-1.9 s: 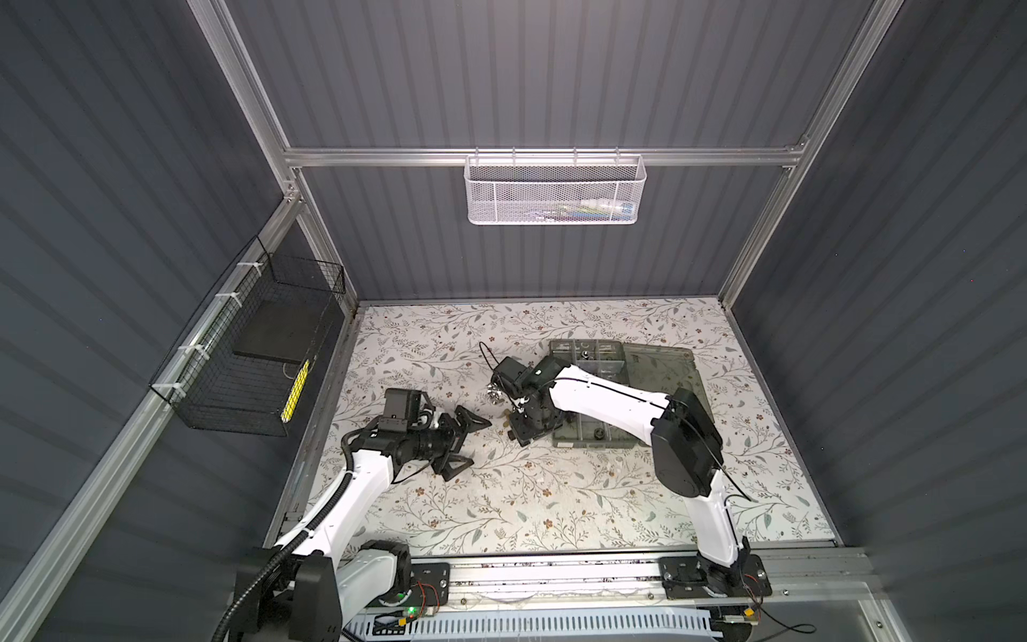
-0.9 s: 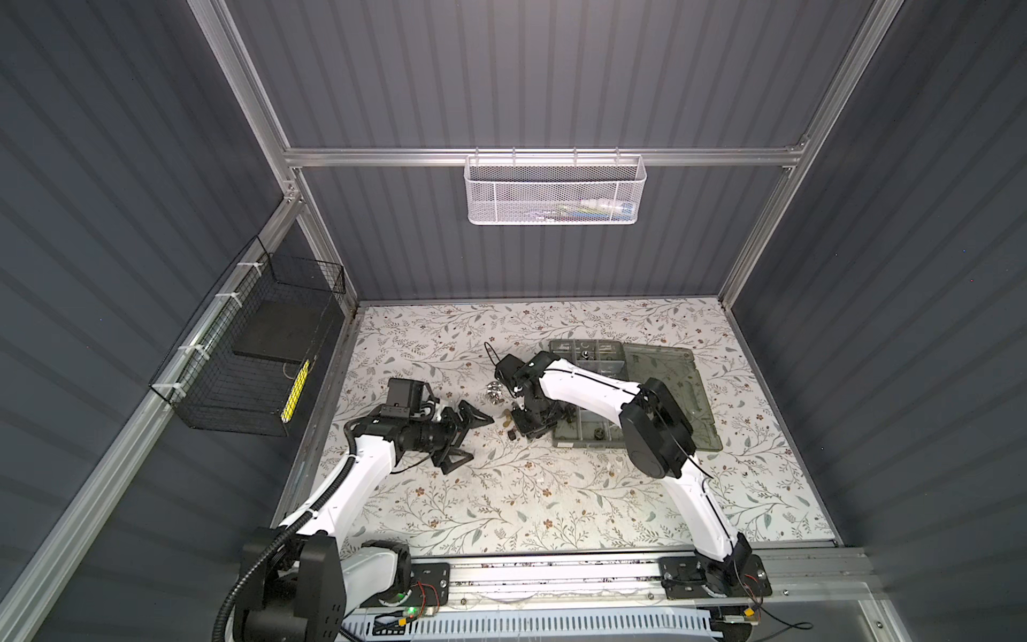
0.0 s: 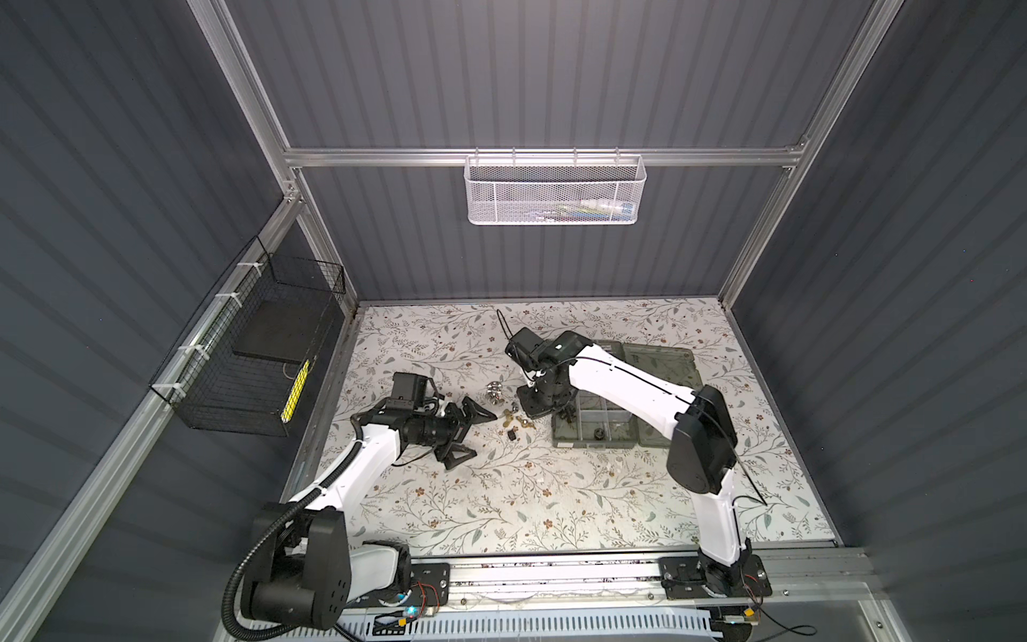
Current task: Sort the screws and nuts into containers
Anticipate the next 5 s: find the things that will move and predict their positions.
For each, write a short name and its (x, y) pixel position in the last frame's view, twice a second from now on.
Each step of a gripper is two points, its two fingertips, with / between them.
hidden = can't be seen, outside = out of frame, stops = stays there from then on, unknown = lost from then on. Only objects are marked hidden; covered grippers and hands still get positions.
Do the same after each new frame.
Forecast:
black nut: (531, 416) (559, 418) (586, 420) (598, 423) (599, 430) (599, 430) (599, 430) (599, 430) hidden hidden hidden
robot's left gripper: (477, 452)/(496, 419) (513, 435)/(535, 407) (550, 424)/(574, 402) (553, 423)/(577, 401) (550, 427)/(574, 405) (545, 431)/(571, 410) (525, 438)/(555, 418) (506, 444)/(528, 432) (499, 444)/(516, 438) (501, 443)/(515, 439) (507, 440)/(521, 435)
robot's right gripper: (534, 414)/(540, 412) (580, 405)/(586, 404) (590, 425)/(596, 425) (588, 426)/(596, 427) (588, 430)/(602, 432) (584, 416)/(606, 420) (572, 405)/(609, 414) (556, 416)/(597, 421) (545, 425)/(585, 432) stops

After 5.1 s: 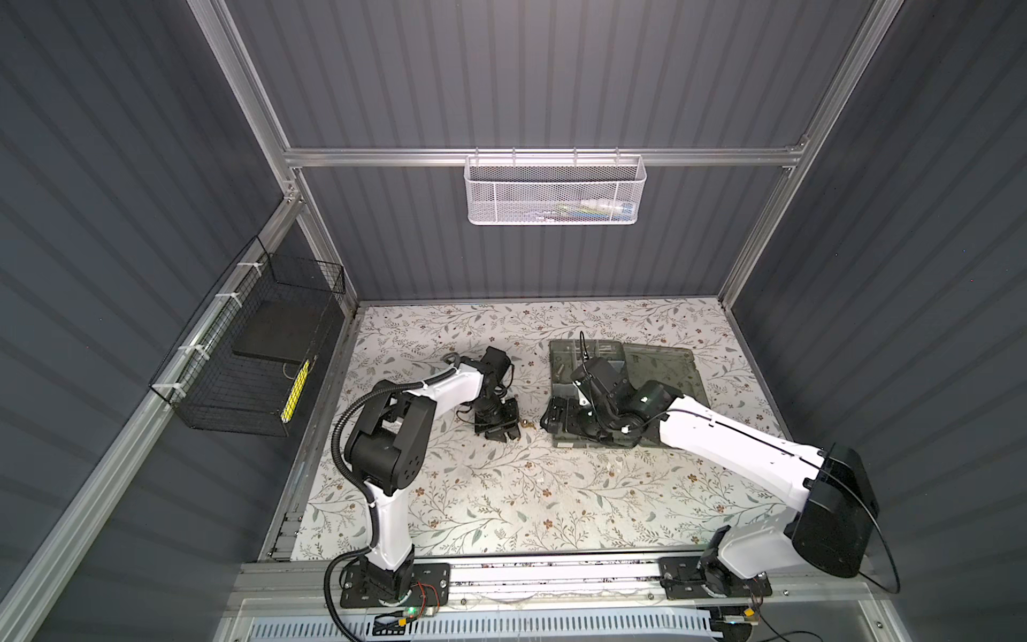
black nut: (512, 435) (509, 436) (510, 433) (532, 406) (573, 409) (589, 430) stops
robot's left gripper: (507, 441)/(520, 437) (511, 440)/(516, 439) (511, 436)/(516, 435) (537, 406)/(542, 405) (581, 410)/(586, 409) (596, 430)/(602, 430) (592, 427)/(610, 425) (562, 402)/(594, 396) (518, 408)/(541, 399) (519, 418)/(534, 410) (517, 430)/(528, 424)
robot's right gripper: (541, 423)/(579, 433) (541, 423)/(580, 433) (542, 422)/(580, 432) (558, 408)/(595, 420) (596, 406)/(631, 424) (603, 411)/(638, 430) (603, 411)/(639, 429) (600, 395)/(635, 412) (577, 385)/(616, 396) (560, 399)/(600, 406) (567, 403)/(606, 411)

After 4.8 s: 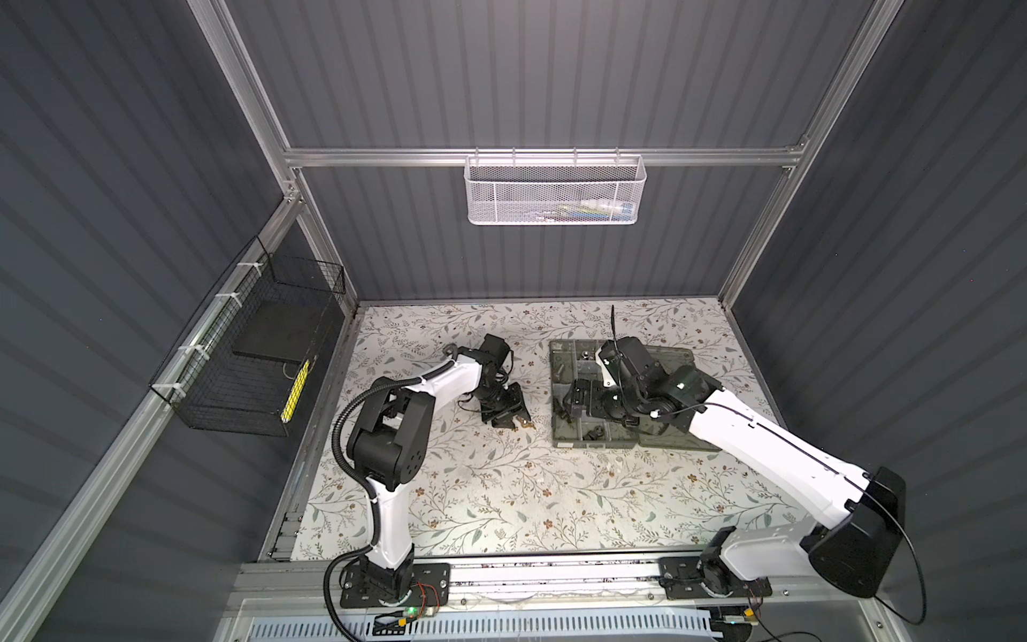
brass wing nut: (526, 424) (526, 424) (526, 424) (521, 425) (520, 420) (548, 391) (583, 386) (593, 395) (593, 401) (592, 404) hidden
robot's left gripper: (516, 427)/(530, 419) (518, 429)/(527, 424) (517, 423)/(526, 419) (518, 421)/(522, 418) (519, 416)/(520, 415) (542, 385)/(542, 385) (590, 373)/(591, 373) (593, 389)/(596, 387) (587, 392)/(602, 384) (543, 373)/(574, 355) (469, 414)/(493, 385)
robot's right gripper: (564, 402)/(604, 409) (569, 404)/(608, 412) (568, 405)/(608, 413) (567, 406)/(607, 413) (568, 406)/(607, 413) (585, 393)/(623, 408) (612, 388)/(648, 408) (619, 390)/(654, 410) (615, 383)/(650, 403) (606, 369)/(642, 386) (524, 400)/(560, 400)

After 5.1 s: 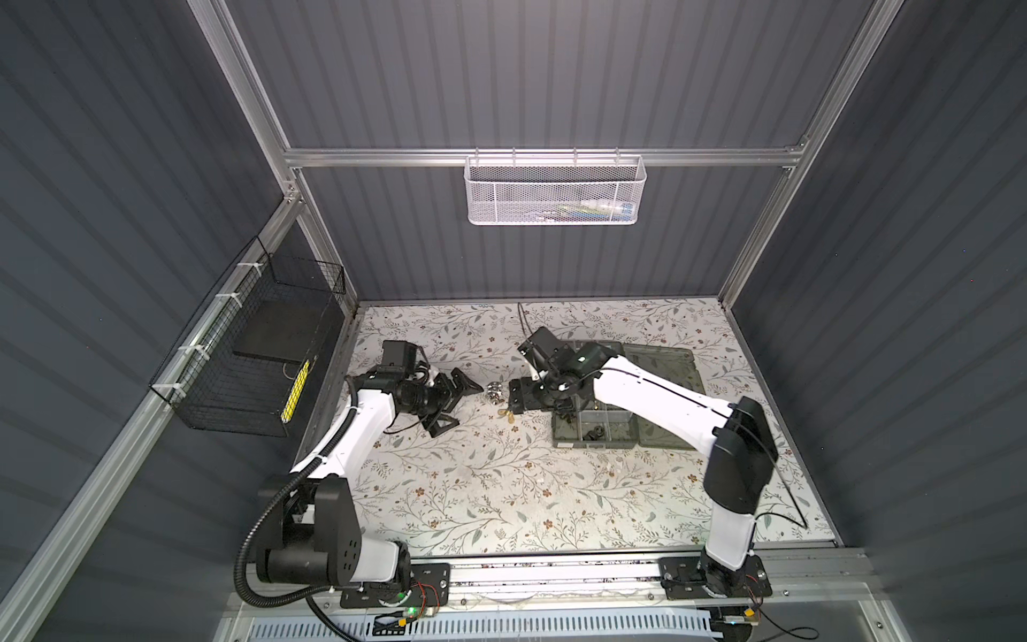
brass wing nut: (509, 414) hidden hidden hidden hidden (525, 417) (558, 408) (592, 399) (589, 403) stops
robot's left gripper: (461, 421)/(484, 391) (457, 461)/(478, 428) (457, 461)/(478, 429) (457, 463)/(478, 432) (458, 466)/(479, 435) (459, 446)/(478, 415) (493, 415)/(513, 386) (511, 399)/(532, 370) (510, 394)/(535, 367) (502, 398)/(530, 379) (509, 395)/(531, 390)
robot's right gripper: (510, 405)/(544, 402) (499, 425)/(522, 421) (498, 421)/(516, 418) (499, 417)/(512, 415) (505, 418)/(510, 417) (512, 403)/(517, 403) (572, 376)/(577, 377) (592, 395)/(597, 396) (584, 397)/(595, 400) (577, 385)/(600, 390) (575, 390)/(612, 400)

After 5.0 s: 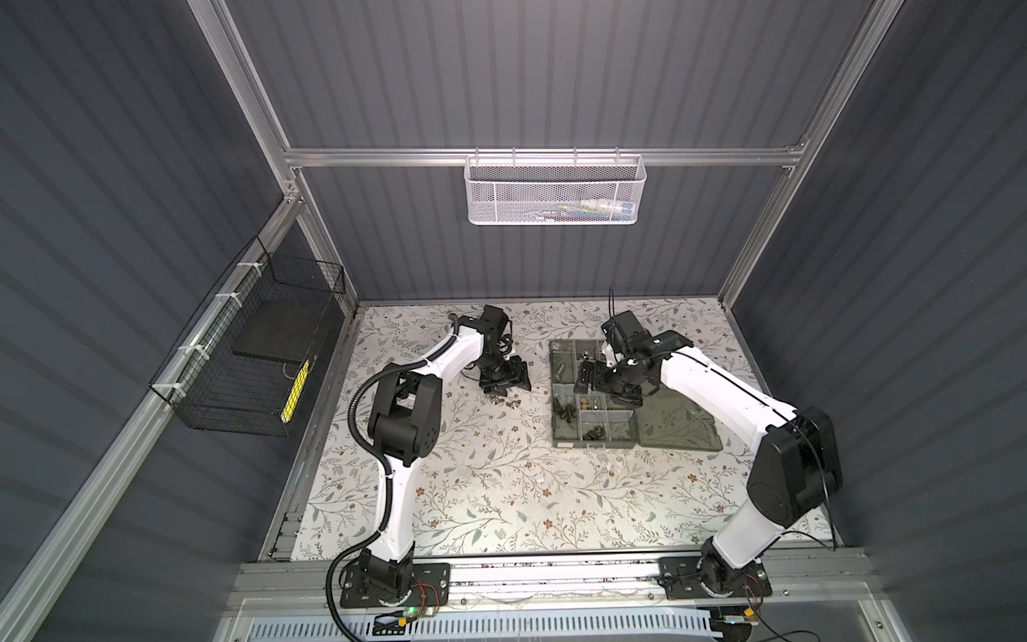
robot's left gripper: (509, 395)/(531, 390) (513, 403)/(527, 404) (509, 410)/(518, 411) (511, 409)/(516, 409) (525, 390)/(527, 390) (534, 375)/(543, 374) (514, 400)/(529, 400) (527, 405)/(539, 408) (518, 410)/(529, 414) (514, 415)/(530, 415) (521, 420)/(531, 412)

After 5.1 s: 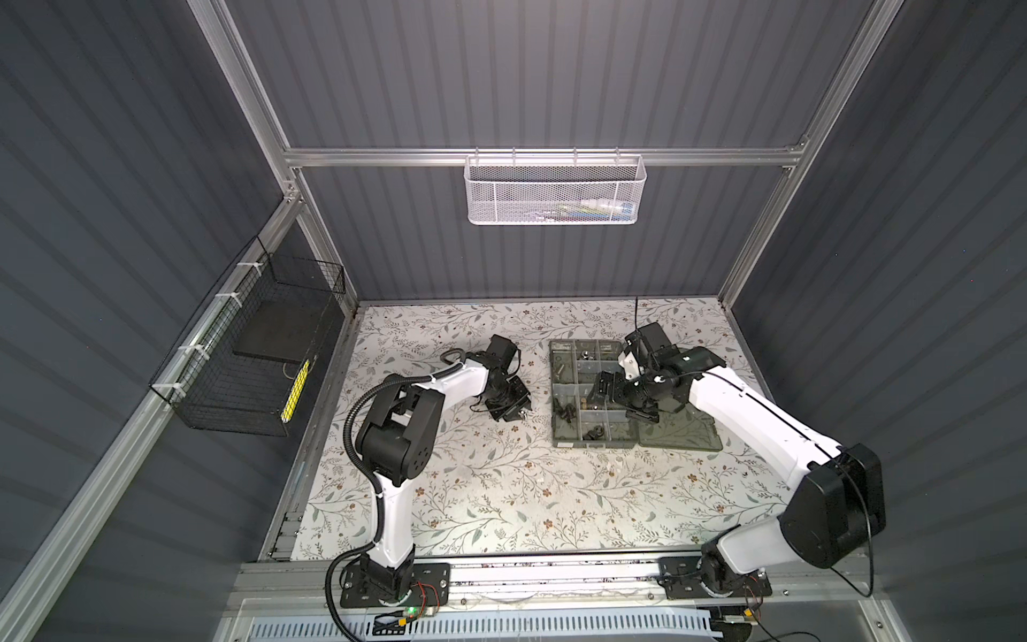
silver screw: (522, 414) (520, 414) (521, 413) (524, 410) (542, 390) (565, 368) hidden hidden (563, 371) stops
robot's left gripper: (521, 417)/(530, 409) (517, 411)/(522, 406) (521, 408)/(526, 405) (525, 410)/(527, 409) (538, 373)/(540, 372) (582, 375)/(584, 374) (591, 369)/(592, 368) (587, 377)/(594, 373) (546, 361)/(581, 349) (476, 395)/(503, 387) (489, 406)/(503, 402)
robot's right gripper: (588, 401)/(625, 415) (595, 399)/(632, 412) (596, 398)/(633, 412) (595, 397)/(632, 412) (601, 395)/(638, 411) (621, 383)/(656, 404) (634, 388)/(669, 410) (636, 390)/(670, 414) (618, 384)/(653, 403) (579, 385)/(617, 395) (581, 386)/(619, 396)

